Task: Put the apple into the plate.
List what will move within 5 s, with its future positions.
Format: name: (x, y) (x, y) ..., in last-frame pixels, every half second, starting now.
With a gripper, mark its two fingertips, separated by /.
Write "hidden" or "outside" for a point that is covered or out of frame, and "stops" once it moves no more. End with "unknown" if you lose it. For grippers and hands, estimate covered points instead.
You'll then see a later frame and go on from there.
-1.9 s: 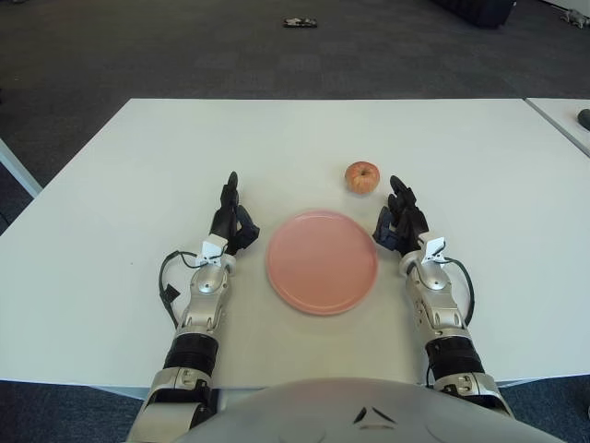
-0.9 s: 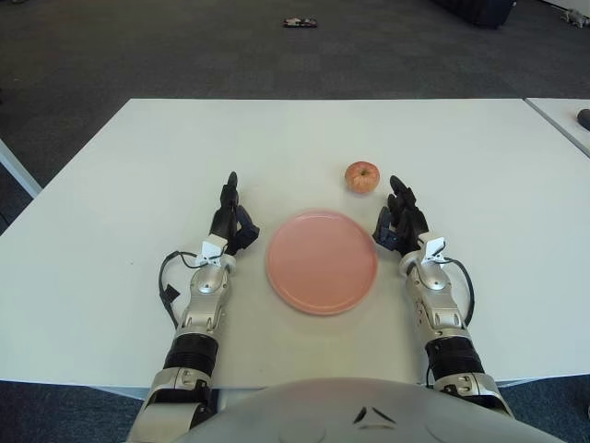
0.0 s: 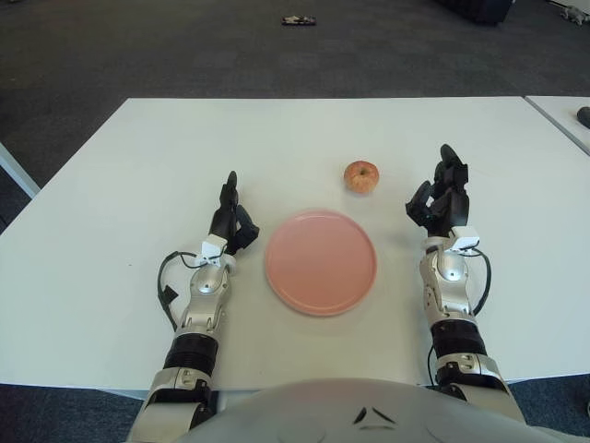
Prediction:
right gripper: (428, 182)/(444, 145) (408, 150)/(439, 101) (407, 87)/(457, 18) (393, 90)/(438, 31) (339, 102)/(365, 31) (334, 143)/(350, 90) (345, 162)/(358, 118) (348, 159)/(360, 117) (350, 160)/(363, 119) (351, 166)/(363, 128) (350, 176)/(360, 137)

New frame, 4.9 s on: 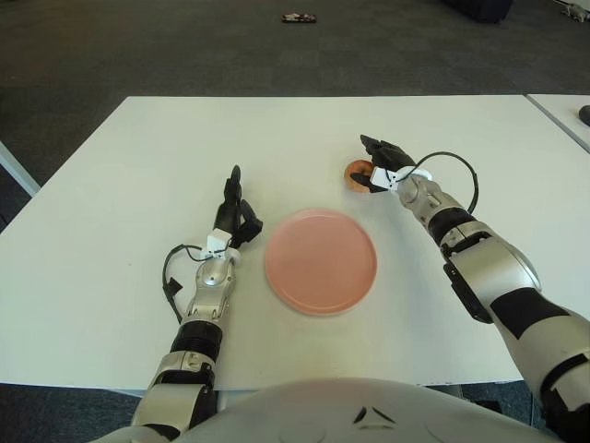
red-yellow apple: (360, 176) (360, 176) (360, 176) (360, 176) (360, 177) (360, 179) (361, 182) (361, 184) (361, 186) (362, 176) (363, 156)
right gripper: (350, 174)/(360, 136) (350, 184)/(358, 141) (349, 188)/(356, 143) (349, 190)/(356, 143) (349, 192)/(355, 147) (350, 197)/(354, 157) (351, 202)/(353, 164) (352, 205)/(353, 166) (353, 206)/(352, 168) (353, 195)/(355, 156) (352, 177)/(361, 135)

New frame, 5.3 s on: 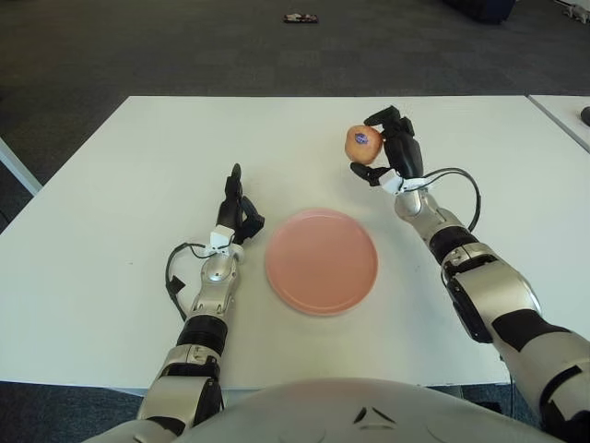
red-yellow apple: (363, 145) (365, 120) (355, 139) (346, 180) (340, 220) (345, 238) (347, 250) (345, 253) (339, 245) (333, 235) (327, 225)
right gripper: (351, 165)/(364, 123) (349, 144)/(369, 94) (340, 166)/(357, 111) (340, 210)/(342, 153) (343, 252)/(331, 194) (351, 270)/(331, 215) (356, 282)/(332, 229) (355, 282)/(329, 229) (352, 264)/(324, 198) (358, 232)/(341, 156) (365, 199)/(357, 114)

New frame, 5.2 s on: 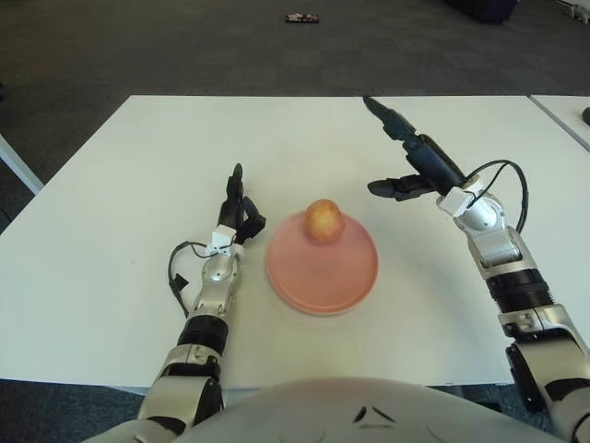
red-yellow apple: (324, 221) (329, 225) (328, 225) (330, 221) (333, 231) (333, 227) (333, 223) (334, 230) (330, 221) (332, 226) (328, 228)
right gripper: (368, 186)/(364, 97) (379, 162)/(388, 93) (389, 143)/(408, 90) (391, 141)/(410, 89) (391, 141)/(409, 89) (390, 141)/(409, 88) (390, 152)/(409, 103) (393, 194)/(406, 166) (397, 198)/(409, 175) (399, 201)/(408, 178) (400, 202)/(406, 179)

